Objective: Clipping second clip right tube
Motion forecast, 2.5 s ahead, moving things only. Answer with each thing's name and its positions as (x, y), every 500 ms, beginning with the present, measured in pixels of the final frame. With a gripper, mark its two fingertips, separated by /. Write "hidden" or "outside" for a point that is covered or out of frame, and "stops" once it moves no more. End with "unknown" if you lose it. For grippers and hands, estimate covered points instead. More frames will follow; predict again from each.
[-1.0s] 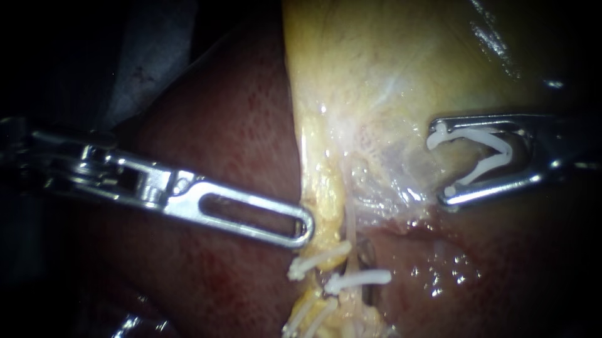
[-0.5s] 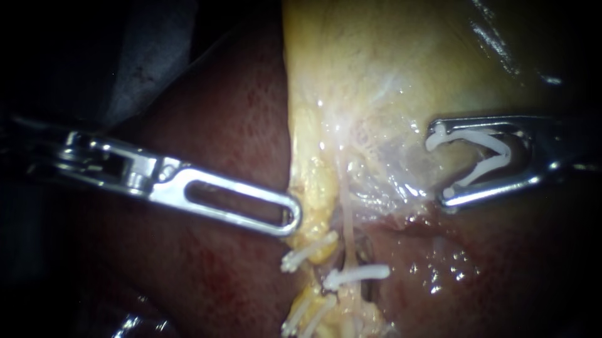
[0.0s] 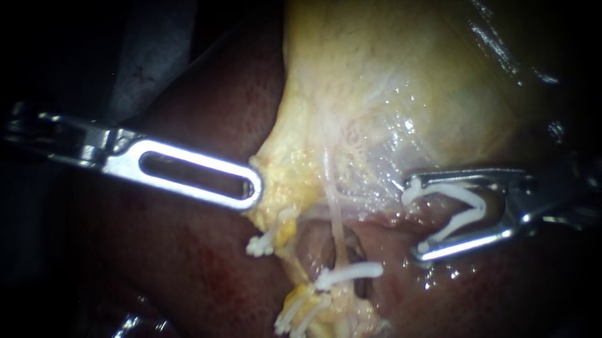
white surgical clip: (446, 212) (421, 241) (395, 252) (378, 252) (360, 253) (350, 253)
left gripper: (262, 189)/(260, 191) (258, 192)/(256, 192) (258, 197)/(257, 197) stops
right gripper: (406, 179)/(418, 258) (383, 211)/(391, 284) (360, 221)/(366, 290) (342, 225)/(346, 287) (325, 229)/(326, 284) (314, 231)/(313, 282)

